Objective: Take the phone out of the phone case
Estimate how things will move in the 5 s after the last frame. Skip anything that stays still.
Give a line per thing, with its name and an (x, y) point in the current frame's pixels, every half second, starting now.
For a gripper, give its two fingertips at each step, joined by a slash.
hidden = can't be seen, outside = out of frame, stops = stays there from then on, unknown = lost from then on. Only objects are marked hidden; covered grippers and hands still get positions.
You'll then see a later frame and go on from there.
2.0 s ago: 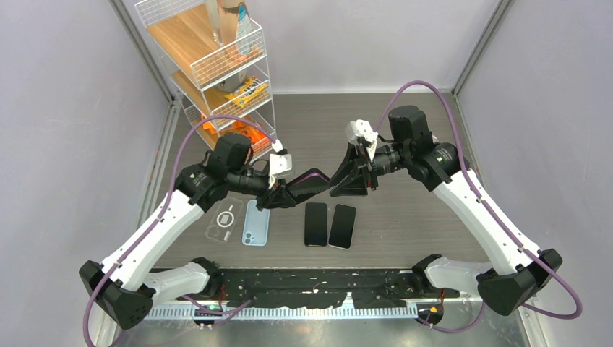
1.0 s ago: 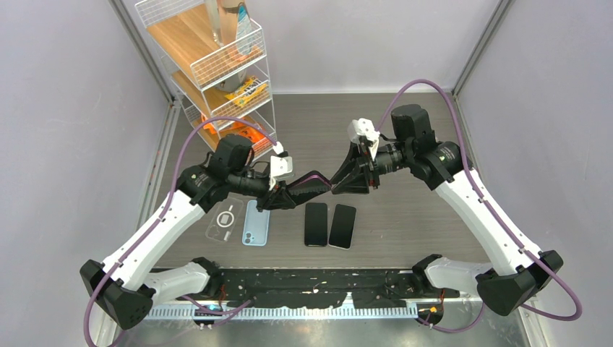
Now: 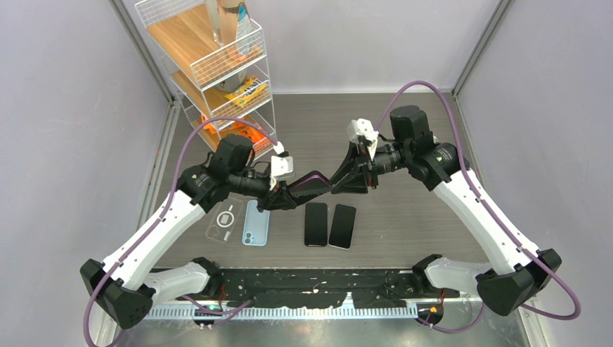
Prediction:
purple-edged phone: (307, 188) (307, 189) (308, 191) (309, 191) (311, 189) (312, 188) (311, 193) (310, 200) (310, 203) stops
black phone case: (307, 188) (307, 189) (308, 191) (309, 191) (310, 188) (311, 187) (310, 192) (309, 199) stops
robot's left gripper: (297, 201)/(297, 205) (297, 202)/(297, 206) (297, 208)/(297, 212) (298, 203)/(298, 207) (300, 203)/(300, 207) (299, 201)/(300, 204) (300, 186)/(304, 205) (305, 169)/(311, 192) (315, 171)/(321, 185) (318, 172)/(324, 182) (324, 177)/(330, 187)
robot's right gripper: (331, 190)/(329, 182) (330, 191)/(328, 182) (329, 192)/(327, 184) (329, 194)/(327, 186) (327, 194)/(325, 187) (322, 190)/(322, 188) (325, 197)/(325, 195) (328, 200)/(328, 198) stops

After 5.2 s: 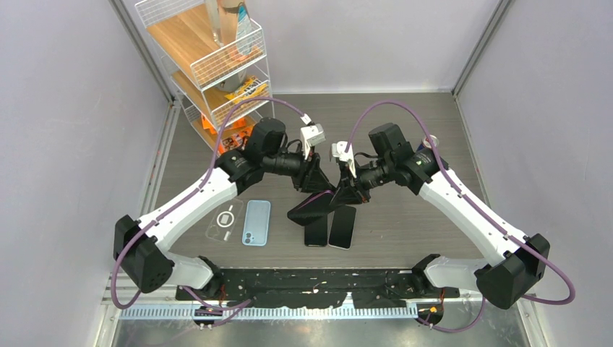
purple-edged phone: (313, 206) (315, 205) (321, 196) (324, 193) (327, 191) (327, 191) (327, 191) (327, 191) (332, 193) (342, 201) (364, 217)
black phone case: (311, 204) (313, 203) (299, 202) (292, 212) (287, 220) stops
robot's left gripper: (329, 183)/(332, 189) (330, 184)/(331, 184) (306, 176)/(307, 177) (287, 191)/(288, 191) (285, 194)/(286, 194) (284, 196)/(286, 196) (278, 199)/(287, 195) (272, 194)/(292, 188) (273, 157)/(294, 163) (294, 164)/(305, 185) (305, 177)/(311, 202)
robot's right gripper: (331, 202)/(331, 200) (333, 201)/(333, 199) (340, 193)/(340, 191) (346, 188)/(346, 186) (347, 188)/(347, 186) (346, 188)/(347, 186) (346, 188)/(346, 186) (346, 188)/(346, 186) (351, 190)/(351, 188) (360, 198)/(360, 196) (375, 212)/(376, 210)

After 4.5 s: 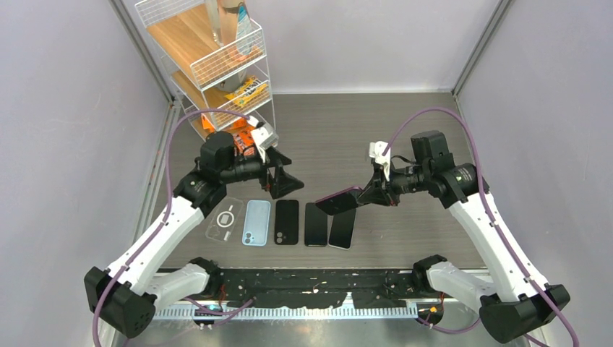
purple-edged phone: (341, 200) (363, 216) (377, 229) (378, 231) (376, 226) (374, 221) (372, 222) stops
robot's left gripper: (292, 162)/(304, 183) (305, 177)/(311, 202) (304, 181)/(310, 205) (304, 182)/(310, 206) (304, 182)/(310, 207) (305, 183)/(311, 207) (305, 184)/(311, 207) (305, 184)/(311, 207) (301, 180)/(310, 204) (279, 166)/(297, 188) (243, 160)/(268, 180)
robot's right gripper: (359, 198)/(360, 196) (374, 211)/(375, 209) (389, 220)/(389, 218) (385, 219)/(385, 218) (381, 210)/(381, 207) (379, 207)/(379, 204) (376, 208)/(376, 204) (375, 210)/(376, 205) (372, 208)/(373, 201) (367, 189)/(372, 174) (375, 187)/(389, 164)

